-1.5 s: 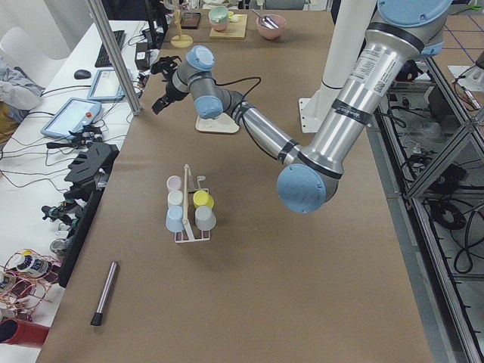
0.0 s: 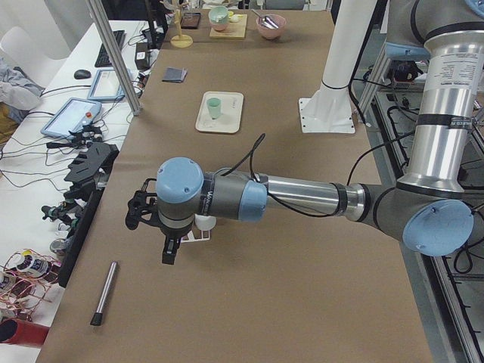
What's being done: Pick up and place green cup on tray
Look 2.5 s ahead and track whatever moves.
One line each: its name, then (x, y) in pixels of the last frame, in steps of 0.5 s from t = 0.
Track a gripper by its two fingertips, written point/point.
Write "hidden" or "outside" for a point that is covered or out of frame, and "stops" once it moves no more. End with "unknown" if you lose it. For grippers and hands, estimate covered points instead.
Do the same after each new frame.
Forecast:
robot's left gripper: (170, 251)/(178, 221) (182, 271)/(188, 239) (189, 271)/(193, 241) (194, 270)/(198, 241) (196, 272)/(200, 243) (196, 272)/(201, 244)

